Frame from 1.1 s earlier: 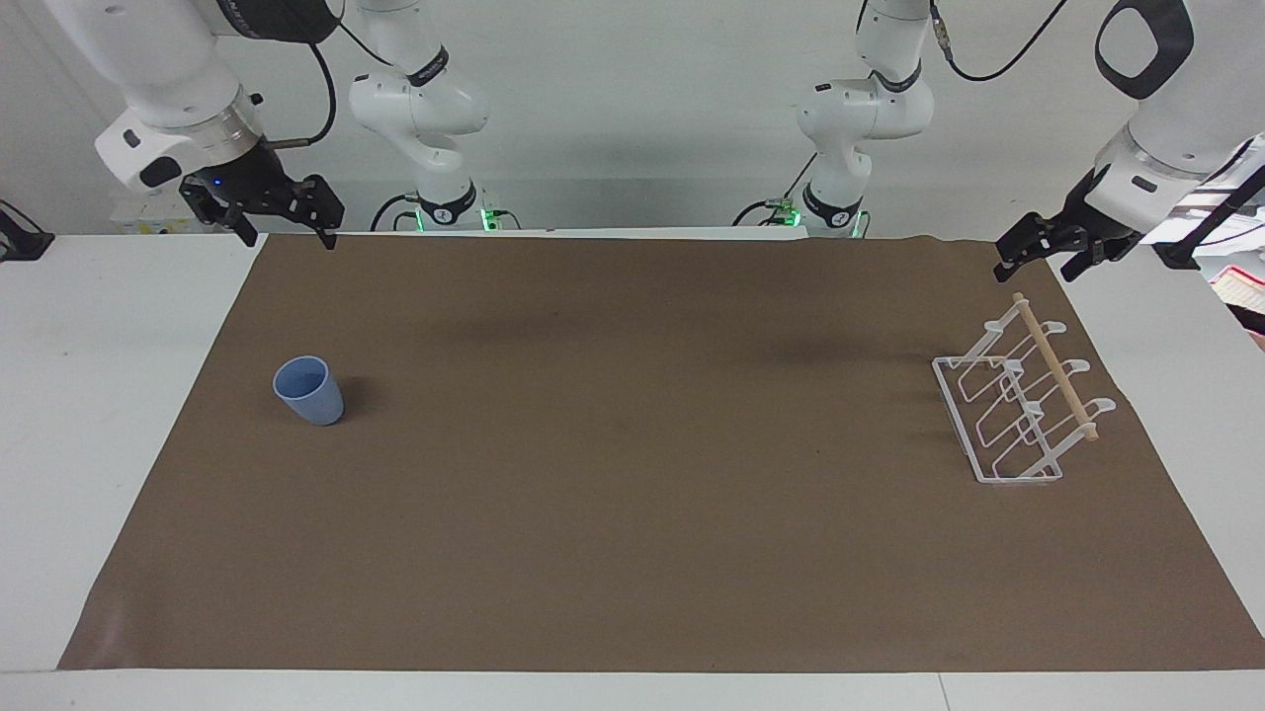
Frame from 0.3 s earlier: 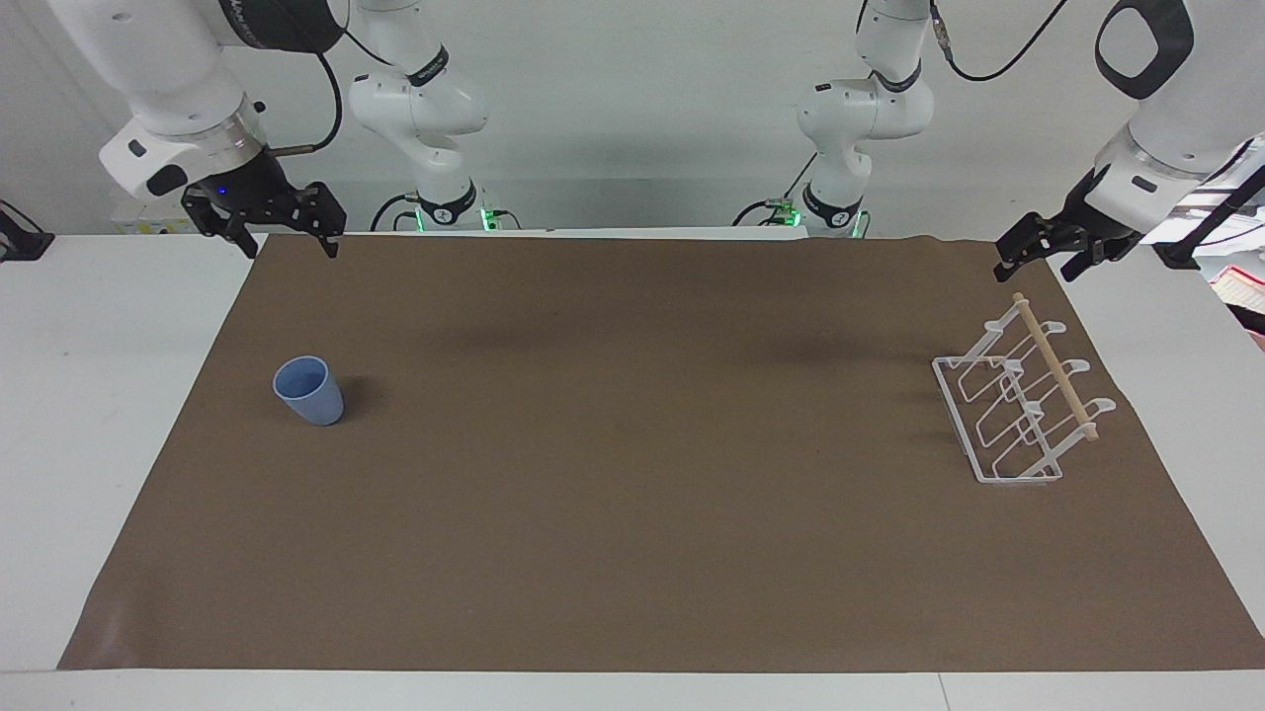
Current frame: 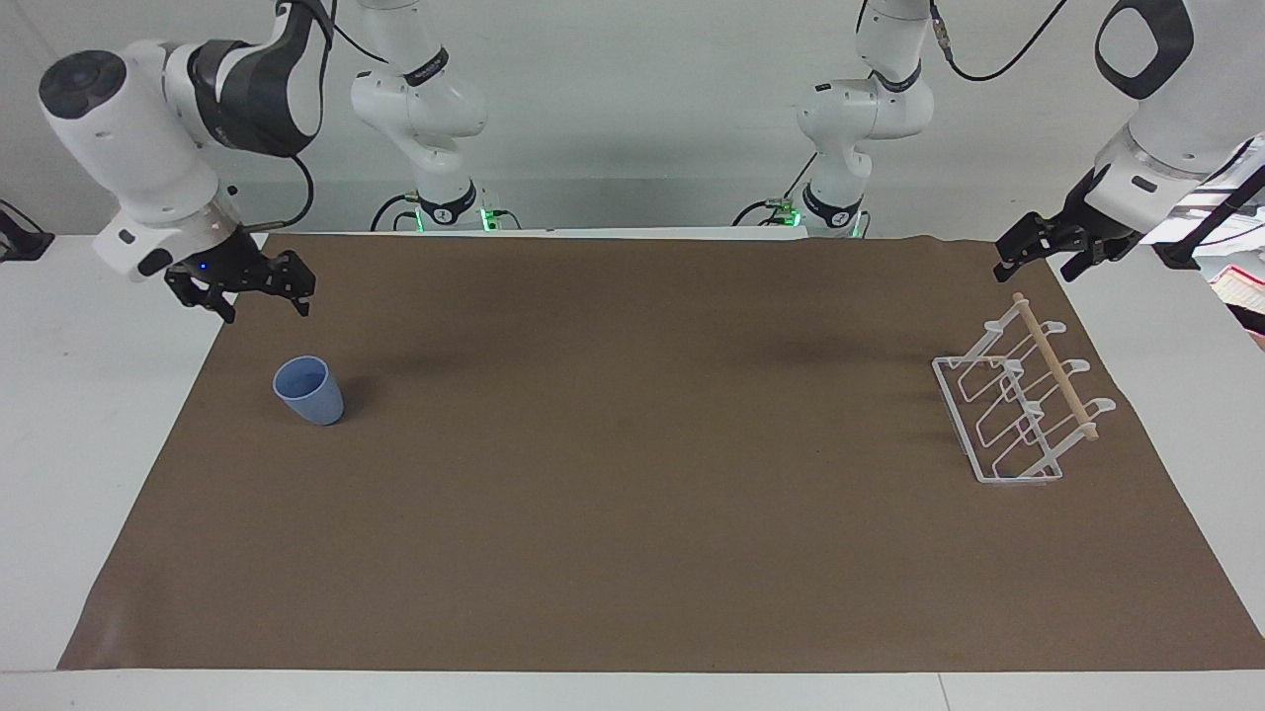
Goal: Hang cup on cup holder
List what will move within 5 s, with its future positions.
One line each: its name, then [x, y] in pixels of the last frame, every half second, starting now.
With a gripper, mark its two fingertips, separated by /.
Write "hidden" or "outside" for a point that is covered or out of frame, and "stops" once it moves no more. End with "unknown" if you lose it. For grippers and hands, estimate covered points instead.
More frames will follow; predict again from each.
blue cup: [308, 389] [308, 389] [308, 389] [320, 376] [398, 343] [555, 314] [646, 295] [682, 281] [688, 278] [729, 292] [824, 324]
robot's left gripper: [1003, 275]/[1066, 274] [1003, 275]/[1066, 274] [1002, 275]/[1065, 274] [997, 268]/[1059, 267] [994, 280]/[1042, 260] [891, 287]/[901, 243] [783, 289]/[777, 236] [734, 307]/[728, 254] [696, 321]/[693, 270] [698, 317]/[694, 275] [825, 355]/[816, 314]
robot's right gripper: [235, 318]/[304, 311] [251, 377]/[310, 367] [259, 386]/[308, 376] [292, 385]/[295, 384] [364, 351]/[366, 350] [553, 323]/[555, 322] [636, 301]/[638, 300] [656, 288]/[657, 287] [673, 284]/[674, 283] [665, 288]/[677, 282] [478, 302]/[535, 283]

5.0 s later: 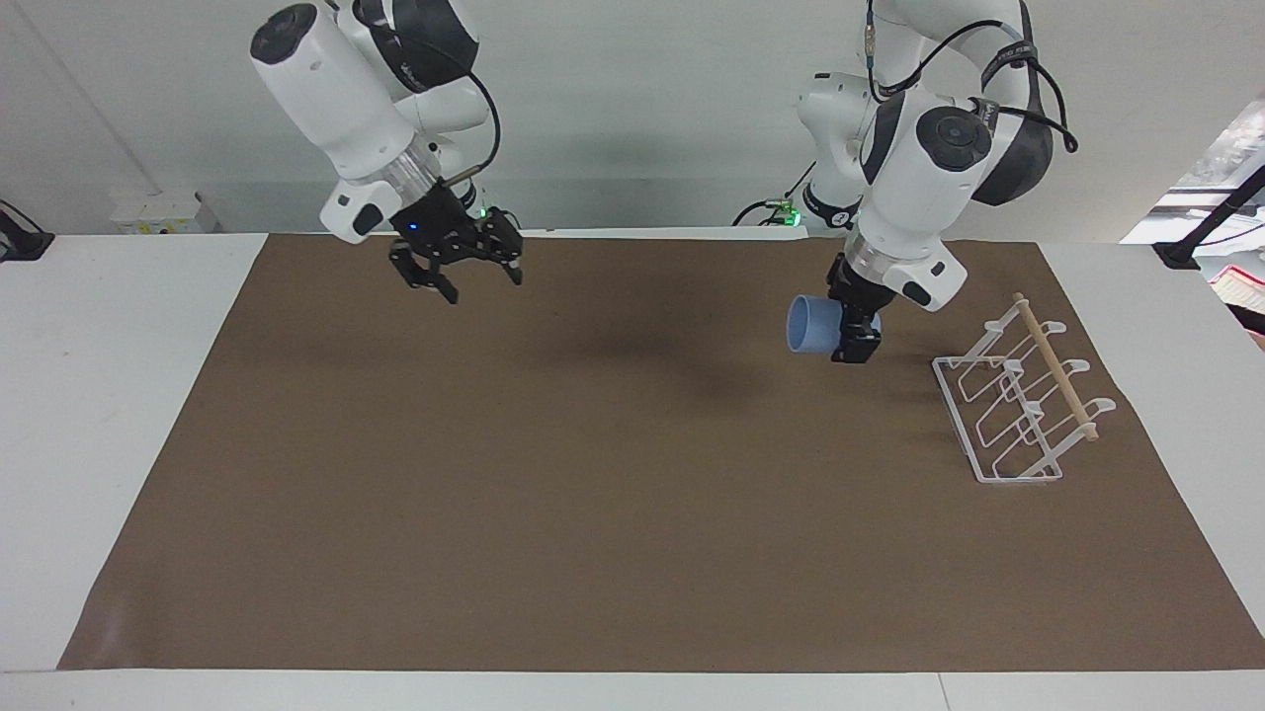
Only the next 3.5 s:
blue cup: [830, 326] [981, 362] [1047, 382] [1043, 377] [1040, 393] [1007, 425] stops
robot's left gripper: [837, 358]/[828, 318] [1007, 391]/[998, 346] [1079, 415]/[1064, 369] [1079, 400]/[1062, 356] [1075, 419]/[1061, 373] [1109, 425]/[1084, 369] [1189, 382]/[1157, 321] [1120, 370]/[1121, 309]
robot's right gripper: [461, 298]/[520, 281] [284, 226]/[358, 230] [276, 235]/[350, 236] [263, 236]/[336, 237] [244, 235]/[317, 236] stops

